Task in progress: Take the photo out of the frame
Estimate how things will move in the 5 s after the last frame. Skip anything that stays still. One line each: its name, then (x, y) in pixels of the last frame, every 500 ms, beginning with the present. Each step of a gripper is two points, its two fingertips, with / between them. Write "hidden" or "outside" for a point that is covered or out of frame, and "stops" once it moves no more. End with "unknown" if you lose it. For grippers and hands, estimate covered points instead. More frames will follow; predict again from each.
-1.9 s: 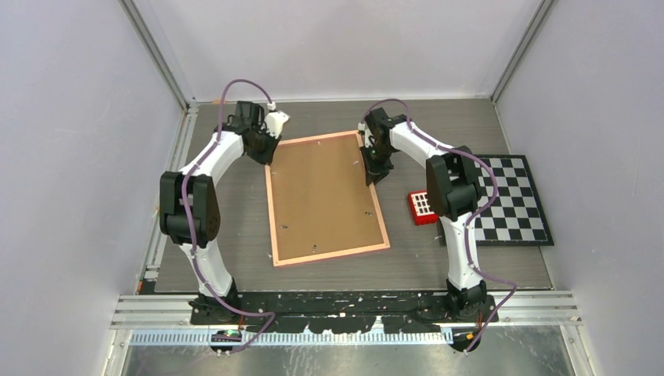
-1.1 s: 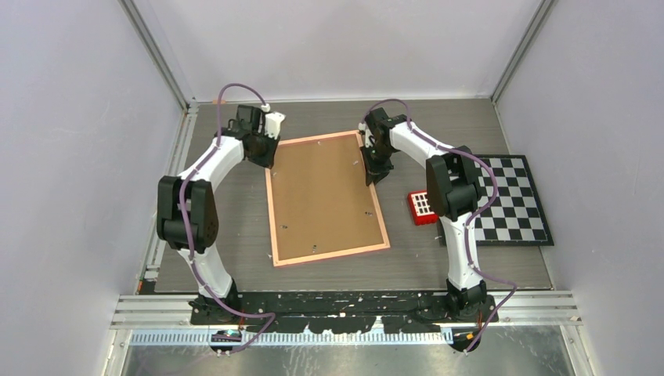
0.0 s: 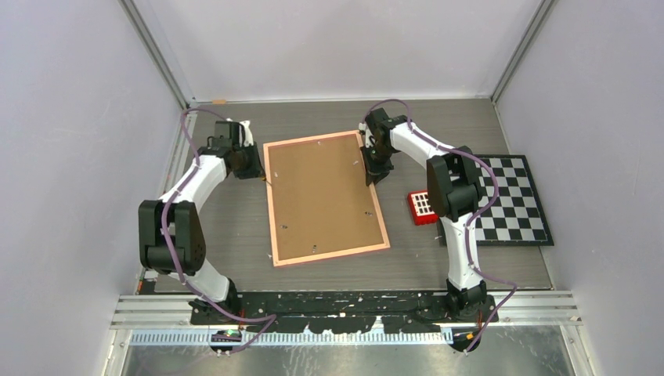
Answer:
orange-handled screwdriver: (261, 175) (261, 170) (260, 167) (260, 167) (260, 169) (266, 176) (283, 193) (284, 191) (266, 175) (259, 183) (255, 182)
robot's left gripper: (259, 175)/(263, 174) (259, 172)/(262, 171) (261, 169)/(265, 168) (262, 169)/(265, 167) (262, 171)/(264, 169) (267, 171)/(269, 169) (284, 188)/(287, 187) (294, 204)/(297, 204) (263, 183)/(266, 185) (253, 191)/(255, 194) (251, 186)/(253, 189)
robot's right gripper: (369, 185)/(372, 184) (369, 185)/(372, 184) (369, 185)/(372, 184) (368, 185)/(372, 185) (368, 185)/(372, 185) (373, 189)/(377, 188) (375, 193)/(379, 192) (365, 199)/(369, 198) stops

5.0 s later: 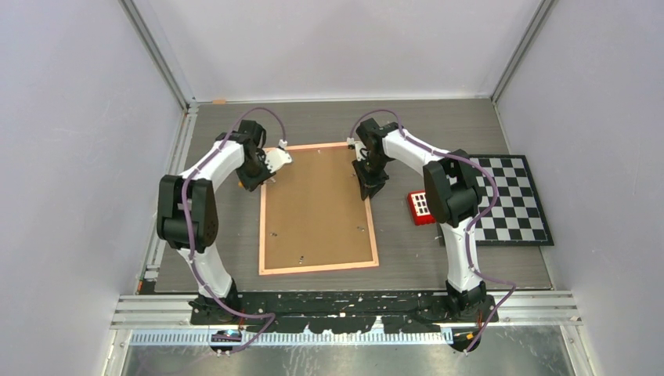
orange-handled screwdriver: (255, 182) (258, 182) (271, 174) (295, 161) (310, 182) (321, 187) (354, 171) (387, 156) (395, 160) (399, 164) (399, 165)
robot's left gripper: (251, 186)/(253, 189) (252, 186)/(254, 190) (268, 180)/(270, 183) (291, 169)/(293, 172) (312, 190)/(313, 191) (319, 195)/(320, 196) (310, 181)/(323, 187) (255, 142)/(281, 147) (259, 169)/(282, 180) (277, 192)/(292, 215) (312, 236)/(315, 264)
robot's right gripper: (365, 199)/(369, 198) (365, 199)/(369, 198) (366, 197)/(370, 196) (364, 178)/(376, 173) (343, 187)/(345, 167) (338, 192)/(336, 179) (344, 182)/(344, 181) (392, 164)/(392, 164) (402, 177)/(406, 177) (394, 179)/(410, 178) (382, 176)/(400, 176)

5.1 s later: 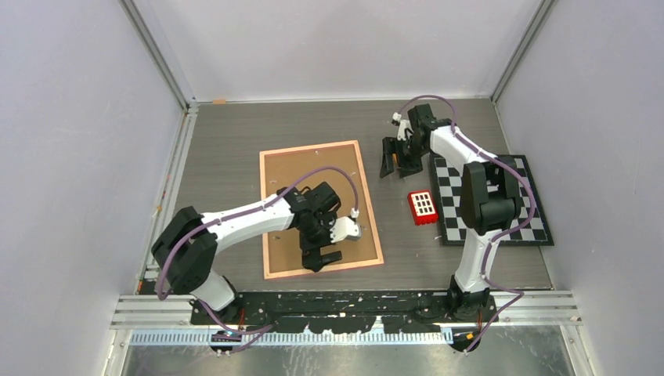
pink picture frame with photo: (316, 207) (316, 207) (312, 191) (306, 169) (309, 165) (310, 164) (306, 160) (305, 160) (306, 157) (315, 145) (317, 143)
robot's left gripper: (317, 242)/(319, 270) (321, 247)/(321, 277) (307, 226)/(309, 253) (303, 213)/(305, 230) (317, 217)/(317, 221) (323, 212)/(324, 216) (326, 203)/(327, 206) (328, 201)/(330, 204) (311, 167)/(326, 179) (286, 122)/(315, 125) (290, 108)/(316, 97)
robot's right gripper: (382, 176)/(400, 176) (385, 160)/(410, 158) (385, 146)/(409, 143) (371, 161)/(392, 167) (364, 172)/(383, 183) (359, 181)/(376, 193) (357, 180)/(367, 191) (355, 184)/(361, 194) (356, 180)/(360, 185) (364, 161)/(370, 163) (360, 156)/(368, 155)

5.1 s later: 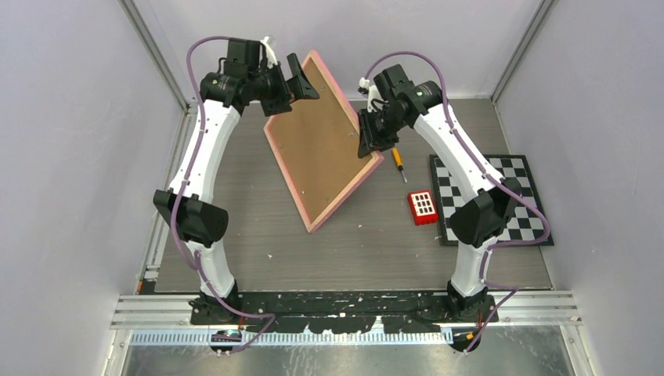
pink picture frame with photo: (317, 142) (320, 137) (324, 138) (322, 149) (316, 164) (302, 174) (304, 186) stops
robot's left gripper: (293, 108)/(319, 95) (308, 106)/(328, 85) (305, 115)/(319, 98) (301, 126)/(307, 118) (282, 156)/(286, 151) (264, 176)/(267, 172) (263, 196)/(267, 192) (251, 196)/(266, 185) (232, 197)/(254, 184) (238, 178)/(259, 167) (258, 163)/(278, 155)
robot's right gripper: (362, 154)/(369, 153) (354, 146)/(362, 141) (347, 152)/(354, 145) (332, 170)/(341, 158) (316, 177)/(336, 155) (351, 159)/(372, 155) (353, 179)/(373, 178) (356, 184)/(377, 183) (355, 186)/(376, 185) (353, 196)/(372, 197) (343, 218)/(362, 218)

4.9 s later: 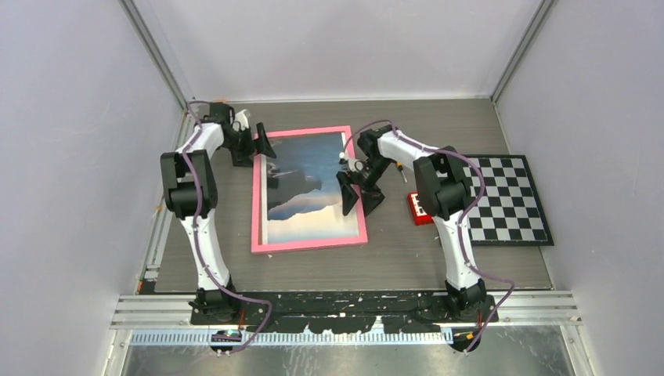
robot's left gripper: (256, 165)/(277, 156) (266, 149)/(286, 143) (229, 158)/(249, 142) (239, 213)/(258, 193) (240, 241)/(259, 219) (241, 238)/(260, 216) (234, 218)/(253, 197) (238, 176)/(260, 163) (237, 162)/(257, 148) (232, 207)/(249, 184) (239, 243)/(256, 218)
robot's right gripper: (344, 215)/(363, 215) (334, 242)/(350, 234) (349, 176)/(367, 169) (338, 133)/(359, 127) (332, 137)/(352, 133) (333, 151)/(350, 146) (355, 179)/(370, 172) (360, 231)/(373, 226) (367, 232)/(378, 224) (341, 155)/(359, 147) (336, 157)/(355, 152)

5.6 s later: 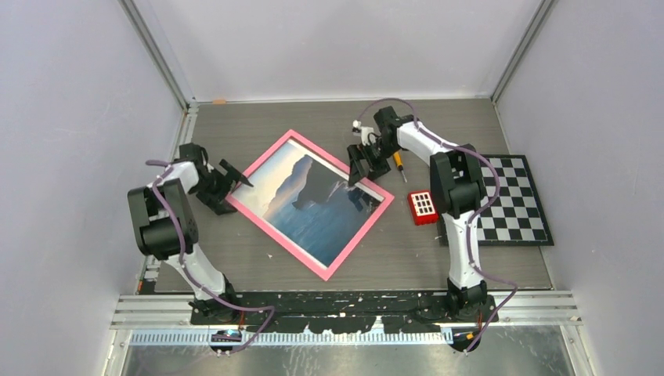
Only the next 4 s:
robot's left gripper: (237, 209)/(252, 186) (260, 167)/(278, 151) (260, 154)/(280, 144) (243, 139)/(265, 139) (293, 216)/(300, 242) (301, 240)/(301, 259) (300, 251)/(300, 252) stops
robot's right gripper: (349, 185)/(367, 182) (354, 216)/(372, 215) (346, 209)/(365, 209) (355, 186)/(375, 189) (362, 189)/(381, 193) (373, 193)/(393, 195) (374, 199)/(394, 200) (365, 200)/(381, 202) (346, 242)/(348, 242)

